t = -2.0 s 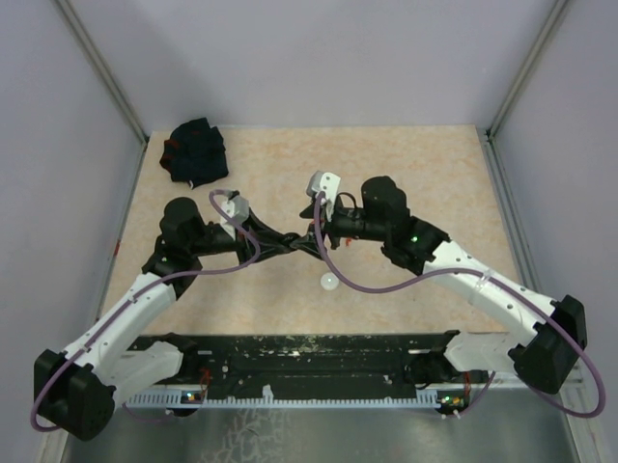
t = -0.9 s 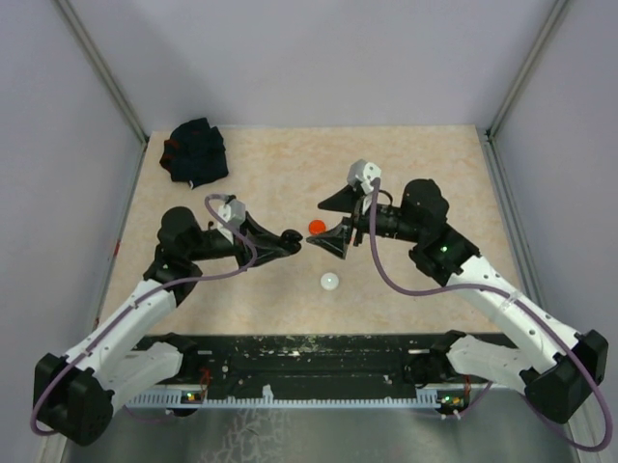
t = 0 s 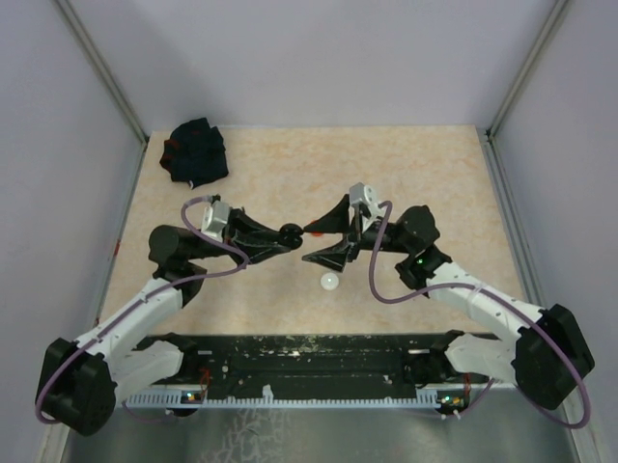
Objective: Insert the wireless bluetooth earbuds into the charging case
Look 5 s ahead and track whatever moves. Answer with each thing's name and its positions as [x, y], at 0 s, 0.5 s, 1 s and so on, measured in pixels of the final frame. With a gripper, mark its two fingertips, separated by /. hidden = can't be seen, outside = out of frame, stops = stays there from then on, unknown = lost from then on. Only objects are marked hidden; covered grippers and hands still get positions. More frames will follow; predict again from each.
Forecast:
black charging case: [291, 236] [291, 236] [292, 236] [293, 236] [295, 236] [295, 237] [294, 236] [306, 232] [315, 239] stops
robot's left gripper: [290, 239]/[290, 246] [293, 240]/[293, 247] [292, 238]/[292, 246] [289, 237]/[290, 250] [290, 243]/[290, 244] [291, 243]/[291, 245] [291, 239]/[291, 246] [272, 221]/[285, 238] [226, 219]/[248, 222] [199, 221]/[217, 219] [202, 224]/[217, 223]
robot's right gripper: [302, 255]/[303, 229] [297, 249]/[297, 238] [296, 246]/[296, 239] [296, 247]/[296, 240] [297, 248]/[297, 240] [294, 250]/[294, 241] [295, 247]/[294, 240] [308, 241]/[309, 234] [316, 248]/[318, 241] stops

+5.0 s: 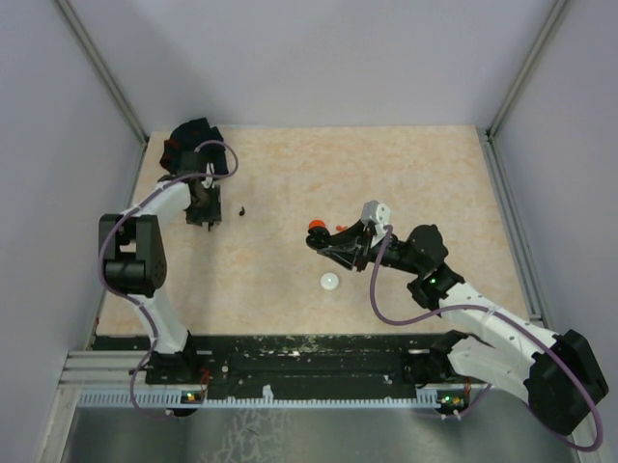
black charging case: [318, 238] [318, 238] [318, 238] [318, 238] [318, 236] [312, 232] [310, 223] [310, 215] stops
robot's left gripper: [202, 224]/[217, 223] [207, 223]/[216, 222] [208, 225]/[214, 224] [211, 222]/[215, 222] [237, 203]/[241, 203] [265, 190]/[268, 192] [289, 200]/[292, 202] [308, 207]/[310, 210] [314, 211]/[317, 214] stops
robot's right gripper: [318, 247]/[321, 240] [318, 247]/[321, 240] [318, 247]/[321, 240] [318, 247]/[321, 240] [318, 244]/[321, 238] [312, 242]/[315, 235] [308, 228]/[312, 222] [308, 225]/[312, 219] stops

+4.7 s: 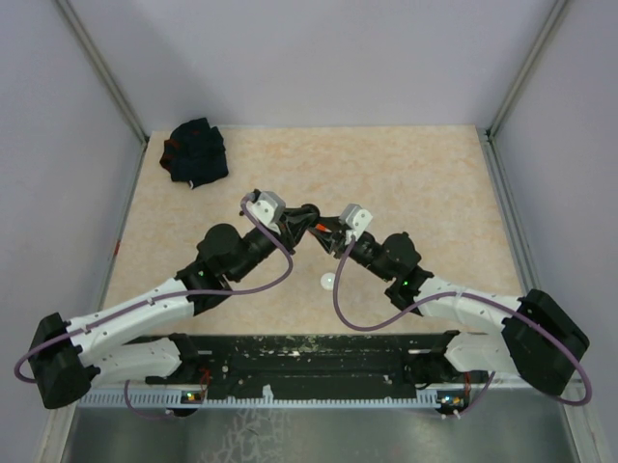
black charging case: [309, 214] [310, 214] [311, 213] [311, 212] [311, 212] [314, 214] [317, 216] [320, 219] [324, 226] stops
robot's left gripper: [312, 210]/[315, 212] [313, 210]/[316, 213] [313, 214]/[316, 216] [314, 214]/[317, 217] [312, 212]/[317, 215] [309, 210]/[322, 218] [294, 201]/[315, 213] [244, 194]/[268, 199] [230, 205]/[251, 205] [239, 206]/[254, 204] [241, 207]/[256, 206]
robot's right gripper: [307, 224]/[311, 217] [307, 223]/[312, 216] [307, 223]/[312, 216] [308, 223]/[312, 217] [307, 222]/[312, 216] [308, 223]/[312, 217] [308, 222]/[313, 216] [318, 229]/[323, 223] [323, 235]/[328, 229] stops

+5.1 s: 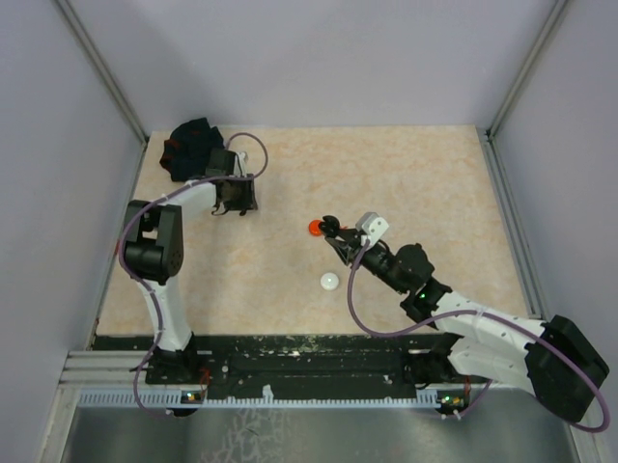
black earbud: [241, 210] hidden hidden [246, 218] [247, 218] [249, 221] [251, 225] [255, 241] [259, 256] stops
robot's left gripper: [245, 209]/[257, 208] [252, 228]/[263, 228] [243, 215]/[255, 215] [240, 213]/[249, 212] [242, 215]/[248, 214] [245, 216]/[251, 217] [247, 216]/[251, 216] [257, 241]/[261, 242] [254, 251]/[263, 254] stops

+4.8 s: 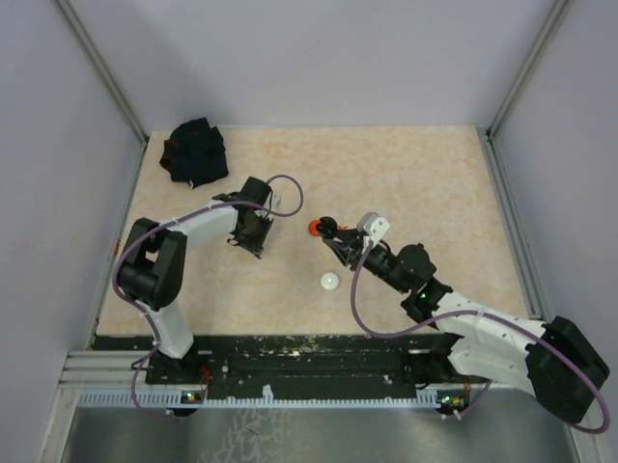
black earbud: [259, 256] hidden hidden hidden [308, 212] hidden hidden hidden hidden hidden hidden
robot's left gripper: [255, 251]/[259, 253] [258, 236]/[261, 237] [274, 211]/[277, 213] [296, 209]/[299, 212] [310, 206]/[313, 209] [317, 214]/[319, 217] [318, 213]/[320, 217] [320, 217]/[322, 221] [320, 221]/[322, 224] [321, 226]/[324, 234] [309, 214]/[322, 233]

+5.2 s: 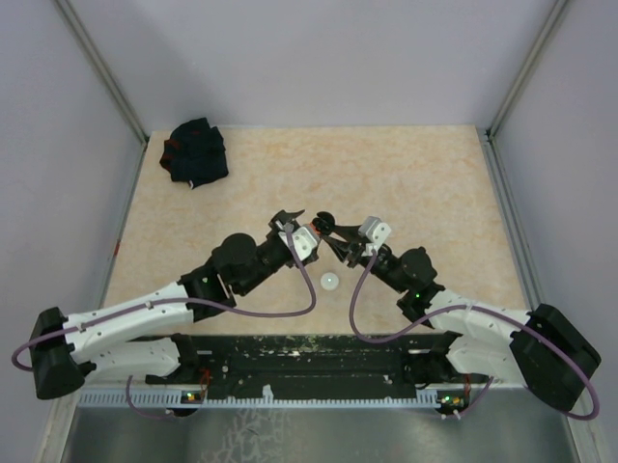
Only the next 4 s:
black charging case: [323, 222] [324, 222] [325, 221] [325, 221] [325, 221] [325, 221] [325, 221] [322, 225] [313, 236]
robot's left gripper: [306, 211]/[323, 234] [307, 204]/[329, 228] [300, 204]/[323, 225] [291, 202]/[316, 222] [300, 207]/[326, 229] [295, 208]/[322, 227] [288, 204]/[316, 222] [276, 198]/[304, 218] [289, 212]/[303, 237]
robot's right gripper: [322, 230]/[326, 224] [322, 230]/[327, 224] [323, 229]/[328, 223] [323, 229]/[328, 223] [323, 229]/[328, 223] [323, 228]/[328, 223] [323, 228]/[328, 222] [320, 234]/[325, 227] [312, 245]/[315, 237]

